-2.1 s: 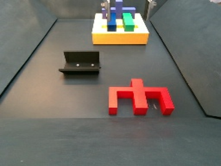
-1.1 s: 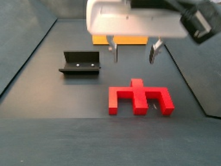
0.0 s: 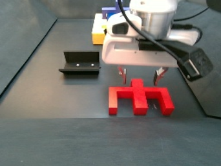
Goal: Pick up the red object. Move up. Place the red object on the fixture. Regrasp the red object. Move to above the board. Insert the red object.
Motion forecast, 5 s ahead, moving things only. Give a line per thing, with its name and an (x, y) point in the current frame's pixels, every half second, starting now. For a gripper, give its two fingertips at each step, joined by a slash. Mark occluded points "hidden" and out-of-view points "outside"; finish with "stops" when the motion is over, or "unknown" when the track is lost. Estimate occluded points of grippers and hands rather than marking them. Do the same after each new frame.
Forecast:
red three-pronged block: (139, 96) (139, 96) (143, 97) (143, 96) (143, 95) (145, 88) (145, 80) (129, 67) (110, 50) (96, 42) (85, 35)
gripper: (124, 81)/(153, 83) (125, 87)/(153, 88) (133, 88)/(145, 88) (133, 87)/(146, 87) (133, 86)/(146, 87) (134, 86)/(146, 86) (135, 73)/(149, 74) (120, 59)/(133, 60) (103, 43)/(116, 44) (91, 34)/(105, 35) (80, 24)/(94, 26)

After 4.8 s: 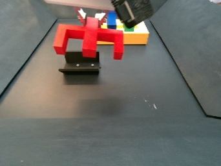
red three-pronged block: (89, 38) (79, 31) (75, 33) (76, 41) (78, 49) (79, 56) stops
gripper: (84, 27)/(98, 29) (74, 20)/(87, 22) (69, 22)/(82, 23) (66, 31)/(78, 32) (72, 39)/(83, 40) (69, 43)/(89, 45) (66, 42)/(91, 44) (65, 42)/(90, 44) (63, 35)/(89, 36) (65, 35)/(90, 36) (66, 40)/(92, 40)

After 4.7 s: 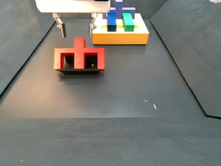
red three-pronged block: (79, 56) (79, 56) (79, 56) (79, 56) (79, 56) (79, 56) (80, 56) (81, 56) (81, 55) (82, 54) (79, 42)
gripper: (65, 36)/(90, 37) (68, 41)/(93, 40) (71, 45)/(95, 43) (70, 45)/(95, 42) (71, 46)/(96, 44) (72, 46)/(96, 44) (70, 48)/(95, 46) (73, 48)/(88, 47) (76, 47)/(87, 46) (76, 46)/(87, 46) (74, 46)/(86, 45)

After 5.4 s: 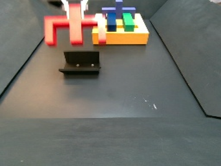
red three-pronged block: (75, 26) hidden hidden hidden hidden hidden hidden hidden (121, 0) (120, 3) (120, 7)
gripper: (69, 21)/(82, 21) outside outside outside outside outside outside outside outside outside outside

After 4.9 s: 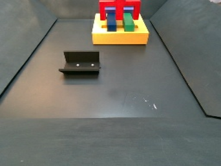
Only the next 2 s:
red three-pronged block: (120, 7) (121, 10) (121, 14) (121, 17) (120, 20)
gripper: outside (116, 2)/(125, 2) (116, 7)/(125, 6) (115, 8)/(124, 8) (114, 11)/(123, 11)

